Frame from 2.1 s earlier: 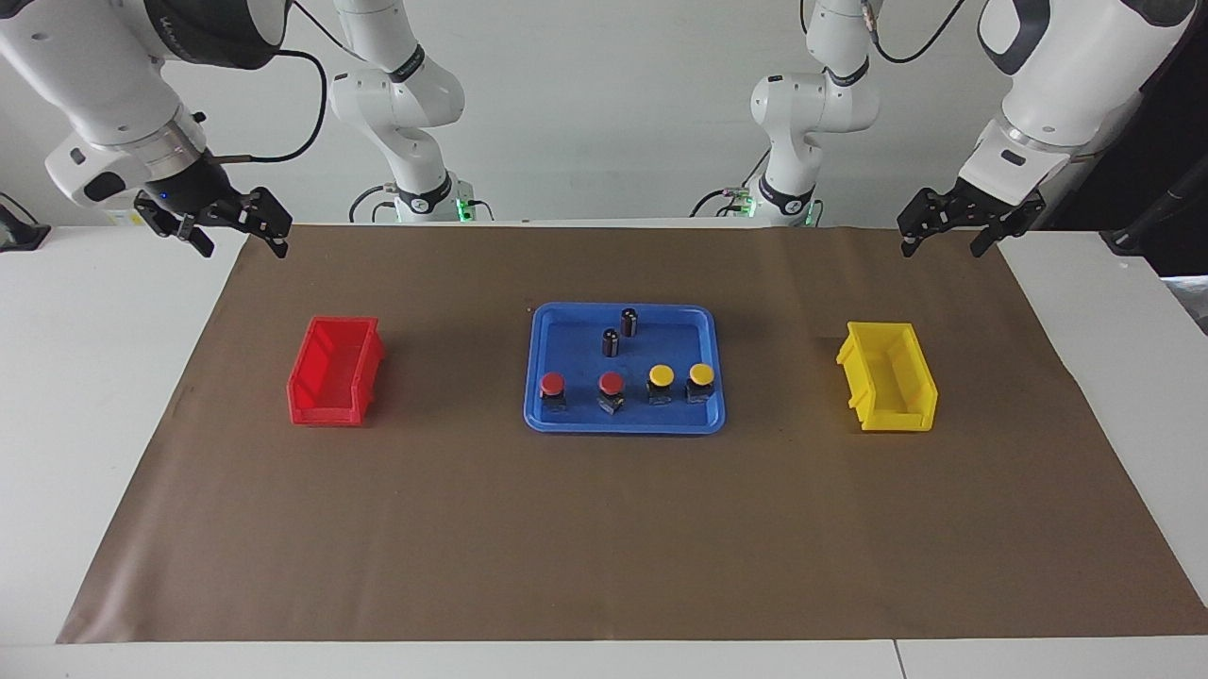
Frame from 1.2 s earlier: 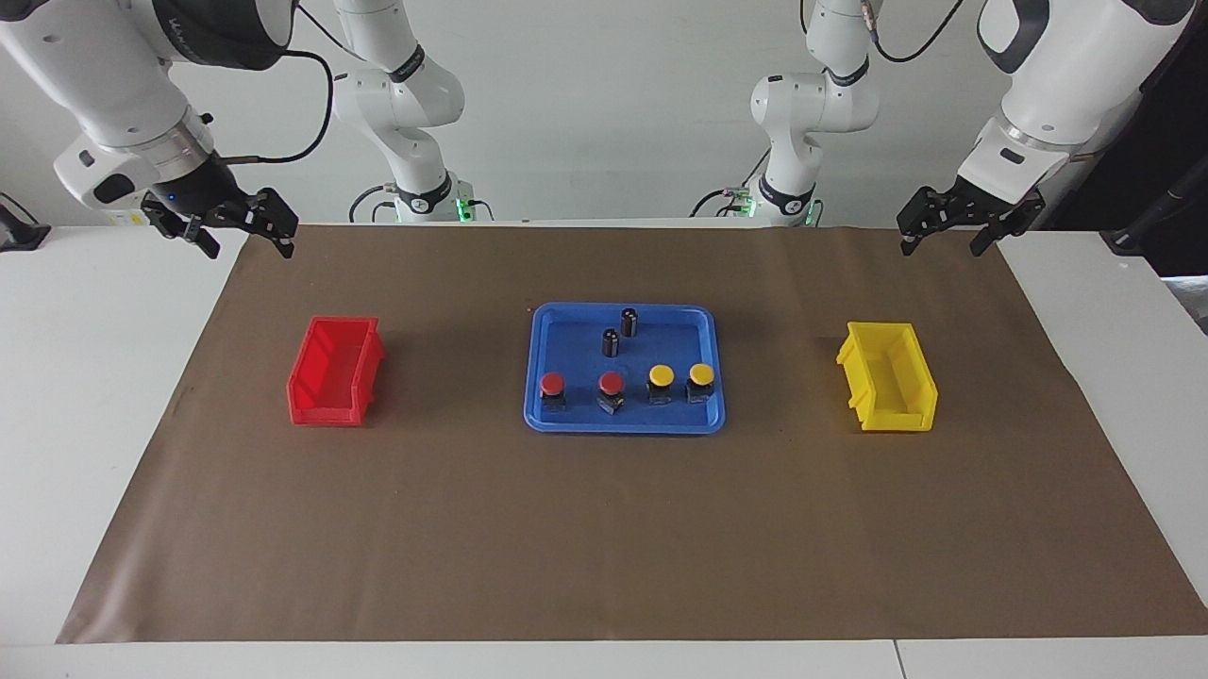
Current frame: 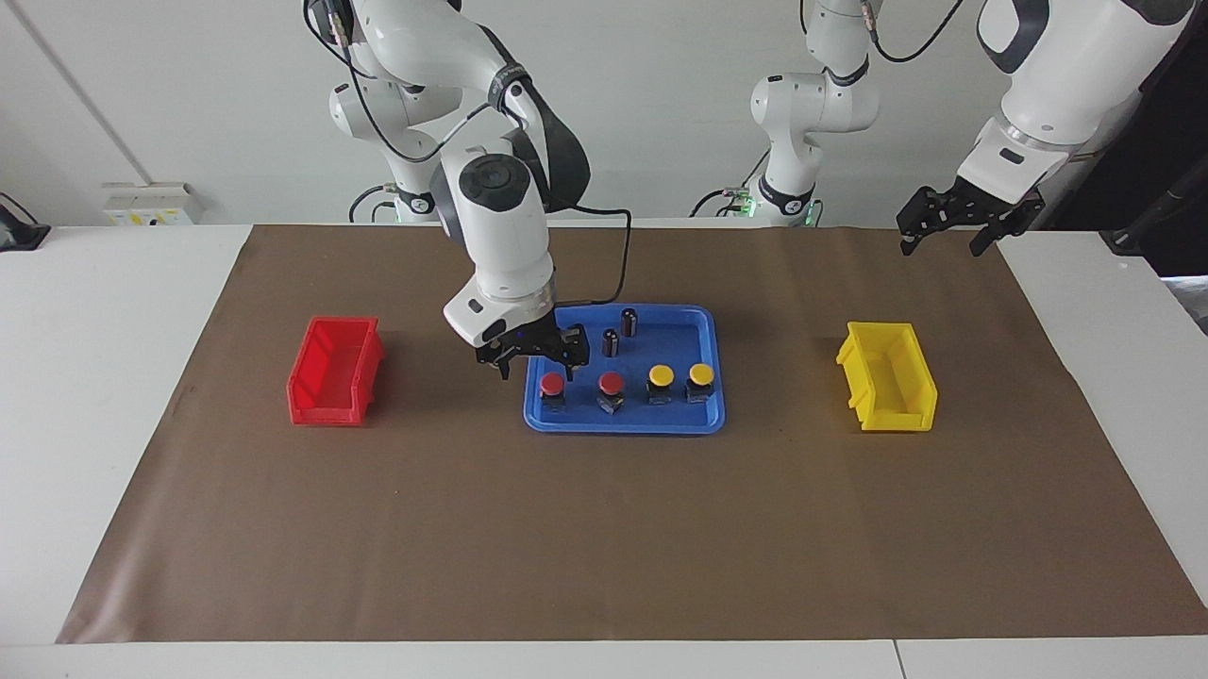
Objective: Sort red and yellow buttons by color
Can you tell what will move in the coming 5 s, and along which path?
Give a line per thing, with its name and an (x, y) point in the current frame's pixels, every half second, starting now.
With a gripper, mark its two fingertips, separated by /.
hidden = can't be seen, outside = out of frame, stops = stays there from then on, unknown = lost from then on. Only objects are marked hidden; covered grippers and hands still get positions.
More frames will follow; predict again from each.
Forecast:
red button: (553, 390) (553, 390) (548, 388) (478, 364) (348, 336) (330, 343) (338, 354) stops
yellow button: (700, 383) (700, 383) (700, 383) (700, 383) (700, 383) (700, 383) (701, 383) (730, 372) (810, 353) (892, 353) (900, 360)
robot's left gripper: (910, 250)/(975, 250) (910, 250)/(975, 250) (908, 250)/(973, 250) (830, 295)/(894, 298) (685, 373)/(734, 373) (687, 380)/(731, 380) (682, 377)/(717, 377) (697, 369)/(720, 367) (850, 351)/(876, 352) (920, 344)/(946, 347) (898, 352)/(922, 355)
robot's right gripper: (508, 379)/(567, 381) (531, 388)/(578, 388) (536, 390)/(567, 390) (482, 363)/(508, 363) (305, 325)/(330, 321) (312, 342)/(337, 337) (326, 353)/(349, 349) (315, 348)/(349, 341) (391, 343)/(437, 337) (580, 374)/(622, 373) (596, 388)/(632, 387)

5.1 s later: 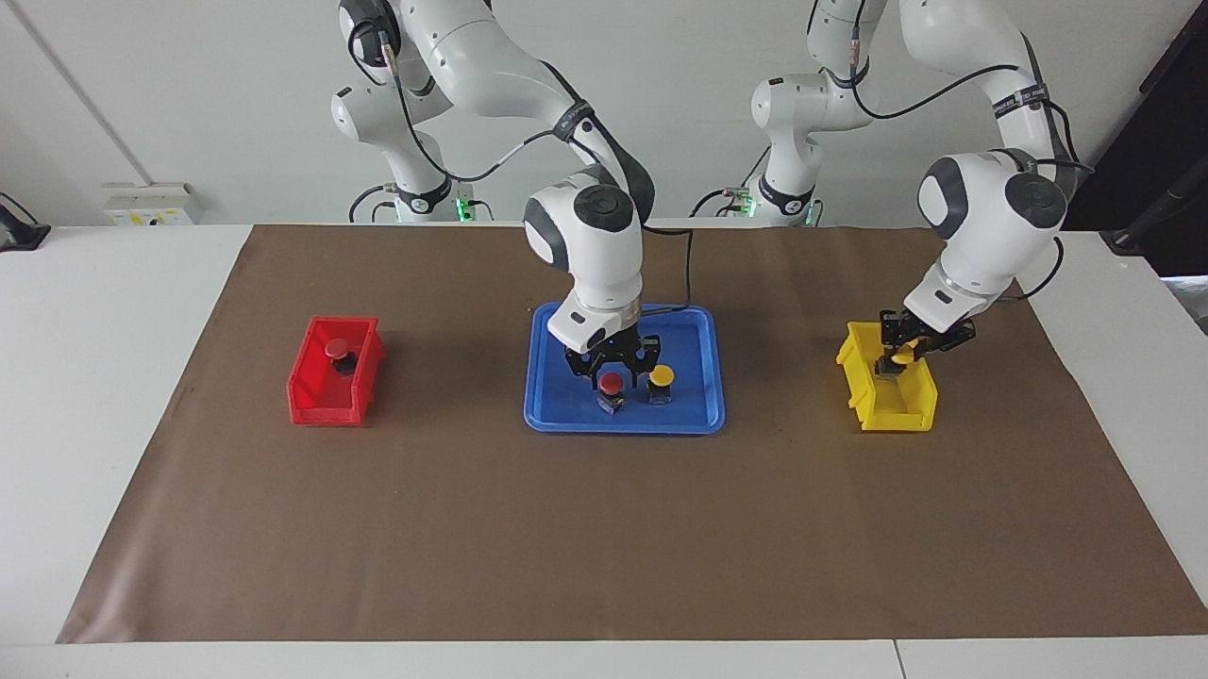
red button: (611, 390) (611, 390) (605, 387) (409, 353) (325, 365) (318, 378) (325, 382) stops
yellow button: (661, 383) (661, 383) (661, 383) (661, 383) (661, 383) (661, 383) (661, 383) (661, 383) (676, 382) (791, 371) (921, 383)
robot's left gripper: (890, 355)/(914, 358) (878, 349)/(900, 352) (874, 346)/(905, 349) (905, 319)/(961, 325) (880, 320)/(948, 324) (673, 378)/(729, 377) (646, 375)/(699, 374) (642, 379)/(681, 378) (655, 380)/(678, 378) (793, 366)/(820, 365) (918, 375)/(946, 376)
robot's right gripper: (595, 389)/(631, 387) (597, 385)/(624, 384) (592, 380)/(616, 379) (387, 341)/(415, 339) (291, 362)/(317, 357) (301, 368)/(326, 364) (308, 376)/(332, 372) (303, 372)/(338, 366) (243, 302)/(308, 292) (195, 260)/(264, 257) (199, 265)/(271, 263)

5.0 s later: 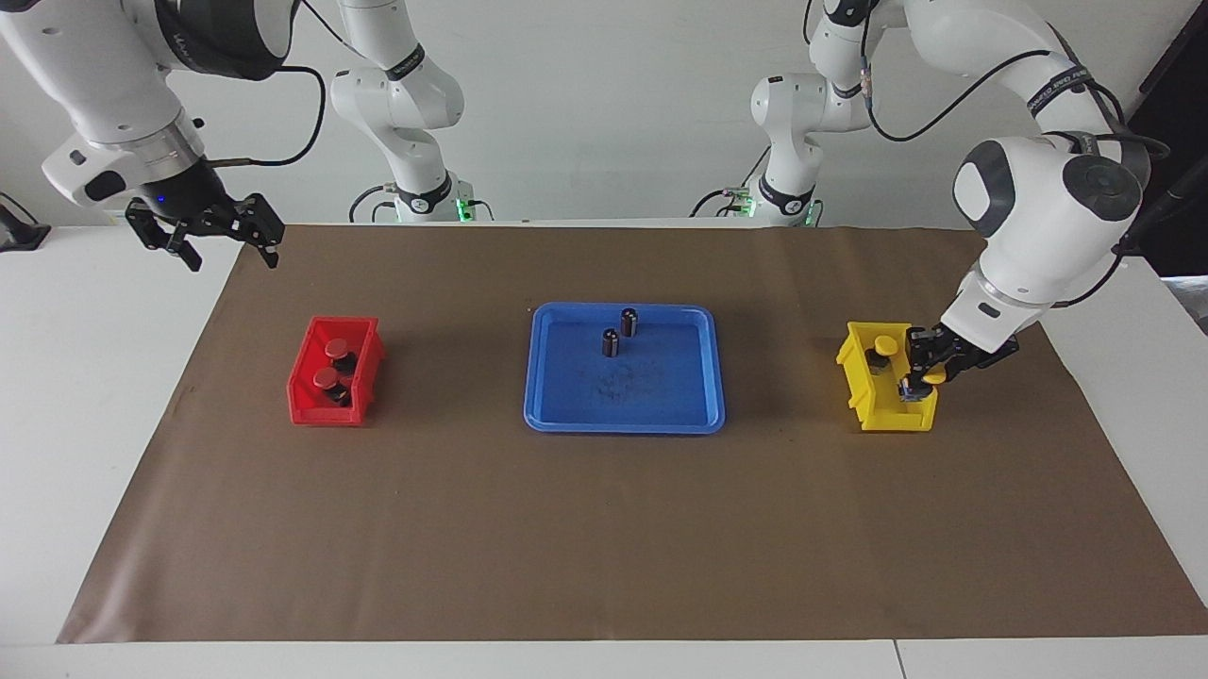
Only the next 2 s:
yellow button: (921, 383) (917, 394) (903, 387) stops
robot's left gripper: (918, 375)/(945, 375) (917, 388)/(942, 389) (900, 381)/(924, 381) (886, 389)/(910, 390) (897, 379)/(941, 380)

